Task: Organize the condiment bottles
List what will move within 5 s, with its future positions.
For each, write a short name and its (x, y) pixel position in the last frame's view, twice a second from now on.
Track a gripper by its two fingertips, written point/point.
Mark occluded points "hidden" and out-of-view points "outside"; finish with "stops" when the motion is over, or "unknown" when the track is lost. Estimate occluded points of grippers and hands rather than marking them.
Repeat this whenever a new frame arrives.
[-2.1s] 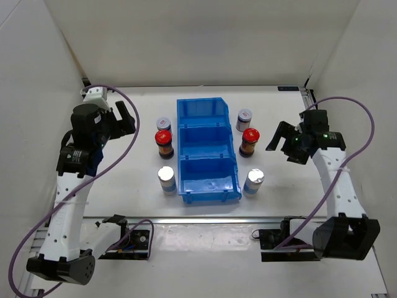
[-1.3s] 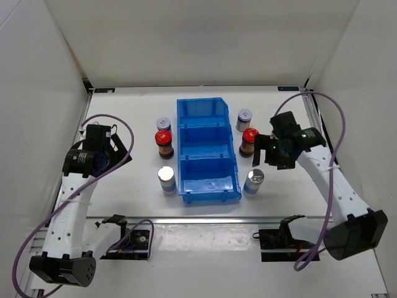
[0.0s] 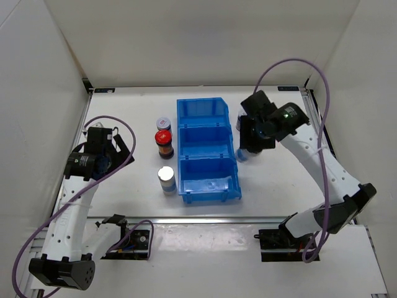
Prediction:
silver-capped bottle with blue label: (247, 147) (226, 170) (226, 175) stops
silver-capped bottle with blue label: (167, 179) (167, 179) (167, 179) (167, 179) (171, 167) (180, 137) (196, 158) (192, 174) stops
robot's left gripper: (109, 171)/(129, 160) (117, 167)/(139, 160) (133, 161)/(154, 160) (152, 166)/(172, 171) (161, 173)/(175, 177) (163, 133)/(180, 137) (190, 155)/(205, 162) (186, 169)/(200, 175) (183, 161)/(203, 168) (164, 132)/(188, 136) (136, 136)/(159, 136)
robot's right gripper: (243, 147)/(260, 147) (222, 163)/(236, 161) (218, 172)/(235, 168) (213, 141)/(237, 137) (222, 149)/(246, 144) (235, 151)/(260, 147) (240, 157)/(266, 154) (242, 160)/(267, 158) (242, 153)/(265, 151) (242, 146)/(256, 146) (244, 121)/(253, 121)

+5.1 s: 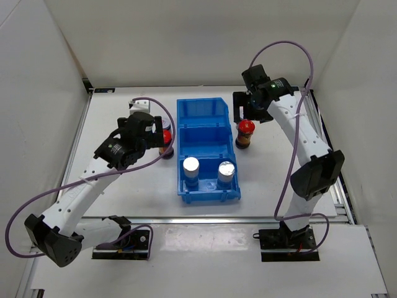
red-lidded sauce jar: (244, 134) (240, 130) (234, 126) (229, 121) (220, 133) (217, 140) stops
red-lidded sauce jar: (164, 144) (164, 144) (164, 144) (164, 144) (164, 144) (164, 144) (164, 144) (164, 144) (165, 130) (177, 120) (192, 134)
robot's left gripper: (135, 136)/(158, 135) (131, 137)/(154, 137) (129, 137)/(152, 137) (131, 139)/(154, 139) (136, 139)/(158, 139) (140, 138)/(162, 138) (150, 138)/(170, 138) (156, 137)/(173, 137) (154, 134)/(170, 134) (169, 102)/(187, 103) (183, 127)/(199, 130)
robot's right gripper: (238, 122)/(260, 121) (237, 134)/(258, 133) (240, 132)/(255, 132) (227, 118)/(243, 118) (213, 139)/(228, 137) (209, 137)/(229, 134) (216, 117)/(238, 115) (223, 123)/(245, 123) (229, 121)/(250, 121) (233, 120)/(255, 122) (235, 131)/(257, 133)

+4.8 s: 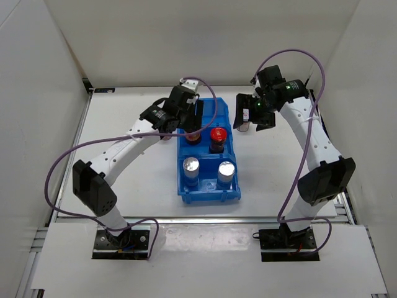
red-lidded sauce jar: (192, 130) (192, 141) stops
small white-lidded jar: (244, 120) (244, 120) (244, 120) (244, 120) (241, 115) (236, 107) (223, 108) (218, 116) stops
robot's left gripper: (182, 120)/(199, 123) (184, 134)/(200, 137) (180, 118)/(201, 121) (166, 120)/(188, 124) (156, 120)/(178, 122) (153, 121)/(175, 122) (152, 122)/(174, 123) (151, 123)/(173, 124) (149, 119)/(171, 119) (155, 123)/(174, 123) (152, 117)/(170, 115)
robot's right gripper: (235, 127)/(256, 129) (237, 134)/(258, 137) (235, 126)/(255, 128) (236, 120)/(254, 123) (240, 122)/(252, 124) (238, 106)/(251, 109) (214, 112)/(226, 114) (213, 120)/(225, 122) (216, 99)/(235, 103) (234, 97)/(253, 103) (237, 99)/(256, 105)

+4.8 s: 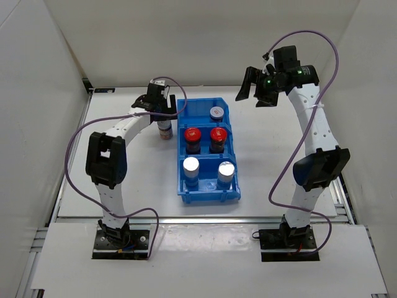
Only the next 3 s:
small white-lidded jar: (164, 129) (164, 129) (162, 123) (176, 108) (192, 107) (196, 115) (192, 117)
robot's left gripper: (155, 118)/(173, 116) (155, 124)/(172, 122) (156, 125)/(169, 123) (160, 92)/(175, 90) (185, 106)/(199, 106) (188, 112)/(201, 111) (184, 105)/(201, 104)
robot's right gripper: (237, 99)/(256, 105) (237, 99)/(256, 105) (237, 101)/(256, 107) (238, 105)/(256, 111) (244, 103)/(264, 109) (249, 106)/(269, 112) (252, 105)/(272, 111)

